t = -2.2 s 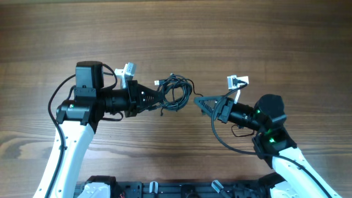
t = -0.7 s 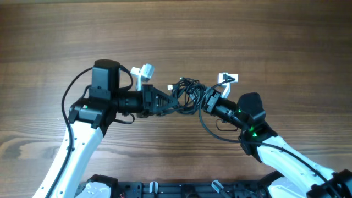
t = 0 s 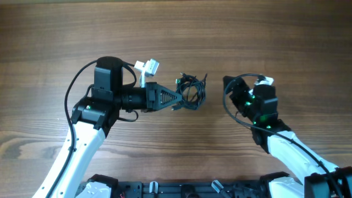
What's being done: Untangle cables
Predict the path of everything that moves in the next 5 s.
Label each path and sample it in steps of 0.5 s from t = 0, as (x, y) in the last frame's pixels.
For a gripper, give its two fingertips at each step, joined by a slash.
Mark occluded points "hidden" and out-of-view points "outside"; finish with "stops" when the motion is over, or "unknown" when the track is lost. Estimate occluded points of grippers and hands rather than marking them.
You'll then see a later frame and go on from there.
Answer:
tangled black cables: (191, 92) (181, 82) (175, 80) (168, 76) (166, 75) (170, 77) (176, 83) (186, 104) (195, 114) (177, 96) (167, 83)
robot's left gripper: (180, 97)/(180, 97) (173, 89)/(173, 89) (166, 99)/(166, 98) (159, 86)/(159, 86) (160, 78)/(160, 78) (160, 82)/(160, 82) (173, 91)/(173, 91) (174, 109)/(174, 109) (183, 118)/(183, 118) (166, 99)/(167, 99) (163, 85)/(163, 85)
robot's right gripper: (226, 78)/(236, 91) (236, 78)/(246, 94) (229, 75)/(239, 87) (231, 73)/(241, 83) (225, 78)/(235, 86) (216, 87)/(224, 91) (210, 93)/(217, 96) (209, 92)/(217, 85) (202, 106)/(207, 96) (203, 95)/(210, 94) (192, 107)/(194, 109)

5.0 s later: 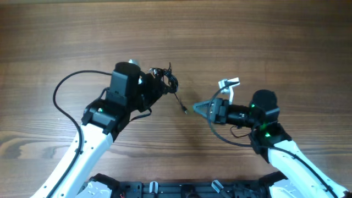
tangled black cables: (167, 83) (173, 86) (182, 88) (183, 89) (184, 88) (187, 94) (191, 99) (193, 100) (193, 97) (194, 90) (198, 90)
robot's left gripper: (163, 85)/(163, 85) (172, 89)/(172, 89) (180, 92)/(180, 92) (182, 93)/(182, 93) (183, 92)/(183, 92) (180, 97)/(180, 97) (195, 106)/(195, 106) (205, 105)/(205, 105) (205, 99)/(206, 99) (197, 79)/(197, 79) (192, 78)/(192, 78)
robot's right gripper: (192, 107)/(194, 109) (188, 102)/(188, 107) (188, 100)/(188, 107) (187, 99)/(187, 104) (185, 100)/(185, 100) (197, 91)/(197, 92) (195, 95)/(195, 95) (193, 96)/(193, 96) (195, 97)/(195, 97) (192, 113)/(192, 109) (204, 99)/(208, 91)

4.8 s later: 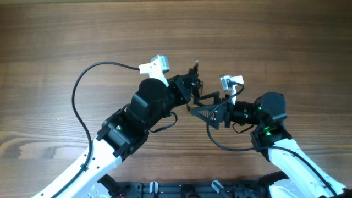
tangled black cables: (194, 84) (205, 100) (208, 108) (212, 107) (215, 95) (216, 91) (214, 93) (212, 96) (204, 92) (195, 83) (189, 86)
robot's left gripper: (192, 76)/(193, 76) (208, 96)/(208, 96) (215, 107)/(215, 107) (213, 104)/(221, 115) (187, 93)/(210, 95) (194, 88)/(213, 88) (196, 88)/(208, 88) (202, 88)/(202, 88) (193, 86)/(194, 86) (183, 79)/(183, 78) (182, 80)/(182, 79)
robot's right gripper: (194, 109)/(195, 100) (211, 97)/(217, 85) (211, 109)/(212, 97) (211, 106)/(211, 105) (214, 91)/(214, 91) (214, 91)/(214, 92) (213, 95)/(213, 95) (212, 98)/(212, 99) (212, 95)/(213, 99) (212, 98)/(213, 102) (212, 96)/(213, 104)

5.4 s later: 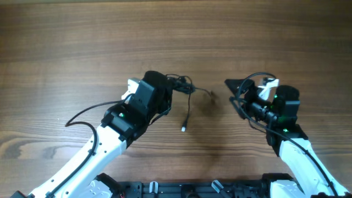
tangled black cables: (184, 89) (188, 90) (189, 89) (190, 89) (191, 89) (195, 88) (201, 86) (207, 84) (208, 85) (210, 89) (215, 104)
robot's left gripper: (169, 85)/(169, 84) (176, 83)/(177, 83) (179, 85)/(179, 85) (180, 83)/(181, 83) (184, 85)/(184, 85) (193, 83)/(193, 83) (196, 90)/(196, 90) (207, 90)/(207, 90) (205, 90)/(205, 90) (205, 94)/(205, 94) (210, 107)/(210, 107)
robot's right gripper: (227, 81)/(231, 97) (207, 95)/(209, 100) (204, 98)/(206, 102) (203, 100)/(205, 104) (203, 100)/(205, 104) (204, 99)/(205, 103) (206, 94)/(207, 101) (208, 89)/(208, 96) (218, 86)/(221, 93) (222, 102)/(222, 93) (219, 94)/(221, 81)

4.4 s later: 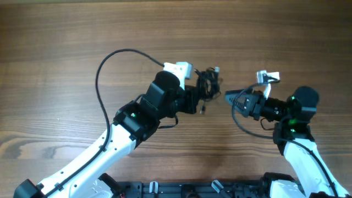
tangled black cables: (208, 85) (214, 101) (219, 113) (220, 118) (215, 109) (209, 97) (207, 98) (205, 99) (206, 99) (205, 100) (202, 100)
robot's left gripper: (203, 92)/(203, 92) (208, 105)/(208, 105) (211, 115)/(212, 115) (213, 119)/(214, 119) (205, 108)/(205, 108) (206, 95)/(206, 95) (211, 98)/(211, 98) (202, 88)/(202, 88) (205, 90)/(206, 89) (203, 86)/(203, 86) (196, 82)/(196, 82)
robot's right gripper: (225, 99)/(225, 94) (220, 93)/(223, 81) (217, 99)/(218, 90) (216, 102)/(216, 102) (224, 97)/(224, 96) (225, 86)/(226, 85) (220, 77)/(221, 77) (216, 84)/(216, 84) (213, 80)/(213, 80) (207, 82)/(207, 82) (201, 91)/(201, 91)

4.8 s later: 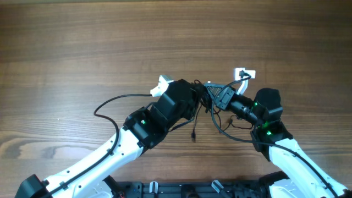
tangled black cables: (204, 101) (200, 98) (195, 94) (192, 91) (193, 92) (193, 93) (192, 96) (186, 101) (182, 94) (196, 84) (207, 104)
robot's left gripper: (201, 85)/(201, 85) (193, 82)/(193, 81) (189, 74)/(189, 74) (184, 73)/(184, 73) (185, 74)/(185, 74) (187, 75)/(187, 75) (195, 80)/(195, 79) (174, 81)/(174, 81) (172, 70)/(172, 70) (197, 79)/(197, 79) (206, 101)/(206, 101)
robot's right gripper: (204, 86)/(204, 86) (199, 95)/(199, 95) (199, 96)/(205, 93) (202, 113)/(203, 104) (193, 110)/(199, 100) (194, 110)/(200, 102) (189, 112)/(190, 111) (197, 112)/(197, 112) (205, 109)/(211, 101) (206, 101)/(215, 89) (206, 107)/(212, 88)

